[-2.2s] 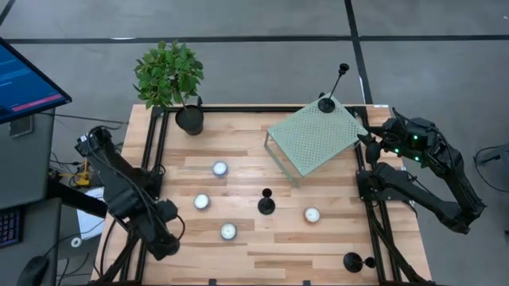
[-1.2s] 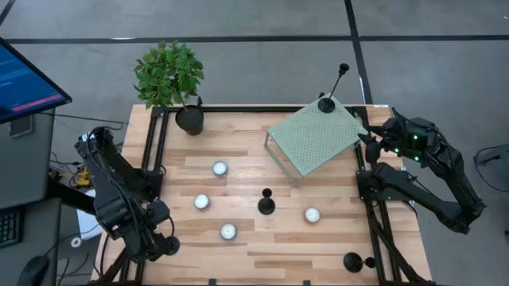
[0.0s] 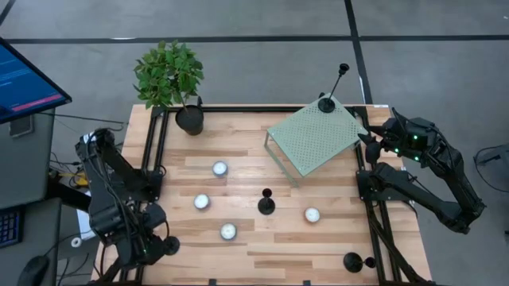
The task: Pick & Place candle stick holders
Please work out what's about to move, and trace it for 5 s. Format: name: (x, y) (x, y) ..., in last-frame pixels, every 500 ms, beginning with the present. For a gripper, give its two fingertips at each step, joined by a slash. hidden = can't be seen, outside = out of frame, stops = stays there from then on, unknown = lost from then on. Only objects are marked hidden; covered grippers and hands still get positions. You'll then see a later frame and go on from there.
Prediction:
tall black candlestick holder: (160, 248) (160, 248) (160, 248) (160, 248) (163, 245) (176, 238) (197, 236) (227, 238) (250, 231) (279, 207) (286, 176)
left gripper: (152, 252)/(138, 256) (150, 252)/(140, 255) (147, 252)/(142, 254) (149, 251)/(143, 254) (154, 245)/(149, 249) (165, 234)/(160, 238) (184, 226)/(179, 231) (214, 225)/(210, 230) (234, 218)/(231, 222) (258, 194)/(255, 199) (263, 165)/(262, 171)
right gripper: (365, 128)/(357, 135) (365, 128)/(357, 135) (365, 128)/(357, 135) (365, 128)/(357, 135) (365, 128)/(357, 135) (365, 128)/(357, 135) (362, 131)/(355, 139) (354, 132)/(350, 142) (331, 145)/(333, 153) (319, 149)/(326, 159) (322, 137)/(327, 147)

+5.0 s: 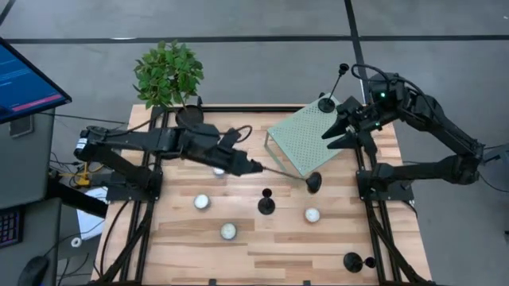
tall black candlestick holder: (286, 176) (286, 158) (285, 150) (284, 149) (283, 148) (282, 146) (283, 144) (286, 140) (289, 135) (302, 118) (336, 97)
left gripper: (263, 165)/(262, 171) (264, 149)/(262, 154) (264, 142)/(263, 147) (264, 141)/(263, 146) (264, 139)/(263, 144) (263, 137)/(262, 143) (263, 137)/(263, 143) (262, 137)/(264, 144) (261, 137)/(266, 144) (261, 135)/(267, 143) (262, 131)/(267, 139)
right gripper: (322, 137)/(327, 147) (307, 132)/(311, 142) (298, 123)/(300, 134) (294, 125)/(296, 136) (289, 126)/(291, 137) (280, 129)/(282, 141) (275, 135)/(277, 145) (278, 134)/(280, 141) (281, 133)/(282, 137) (293, 116)/(295, 118) (330, 91)/(331, 94)

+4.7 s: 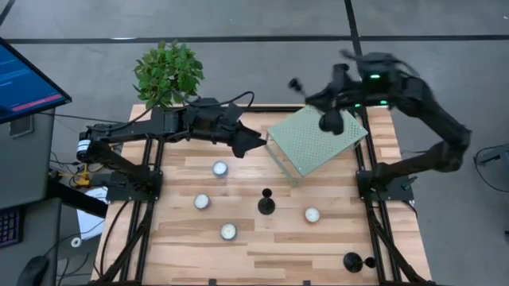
tall black candlestick holder: (313, 102) (352, 93) (360, 104) (357, 111) (362, 111) (362, 112) (360, 113) stops
left gripper: (262, 134)/(267, 142) (262, 129)/(266, 137) (258, 114)/(261, 122) (254, 101)/(258, 107) (251, 91)/(256, 96) (249, 86)/(254, 91) (246, 81)/(251, 87) (244, 79)/(248, 84) (242, 76)/(246, 80) stops
right gripper: (305, 99)/(306, 102) (347, 86)/(347, 89) (360, 96)/(358, 98) (356, 103)/(354, 106) (363, 104)/(360, 106) stops

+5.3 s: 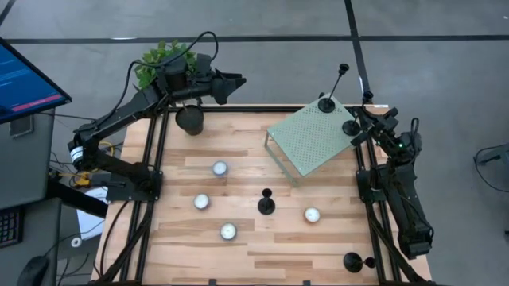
left gripper: (242, 75)/(247, 80) (241, 73)/(246, 78) (241, 72)/(246, 77) (241, 72)/(246, 77) (241, 72)/(246, 77) (241, 72)/(246, 77) (241, 72)/(246, 77) (241, 72)/(246, 77) (239, 95)/(244, 101) (237, 132)/(241, 140) (236, 163)/(239, 173)
right gripper: (360, 106)/(357, 108) (361, 106)/(358, 107) (359, 106)/(355, 108) (359, 106)/(355, 108) (359, 106)/(355, 108) (361, 106)/(355, 108) (364, 105)/(355, 109) (377, 101)/(365, 108) (390, 104)/(377, 113) (400, 114)/(387, 122) (406, 120)/(393, 128)

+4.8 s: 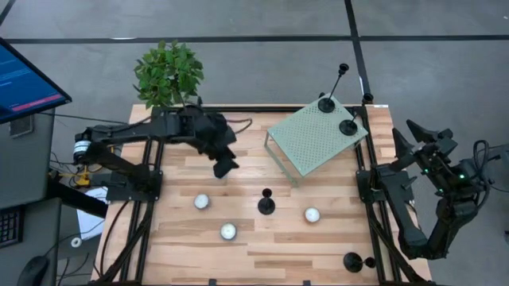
short black candlestick holder: (266, 202) (266, 202) (266, 202) (266, 202) (266, 200) (265, 169) (263, 139) (280, 116) (299, 102) (303, 104) (307, 106)
left gripper: (235, 157)/(239, 167) (241, 170)/(244, 182) (251, 181)/(254, 193) (263, 192)/(261, 203) (267, 194)/(263, 201) (266, 165)/(264, 170) (265, 137)/(265, 140) (281, 115)/(283, 118) (301, 102)/(302, 105) (304, 103)/(306, 106) (308, 104)/(309, 107)

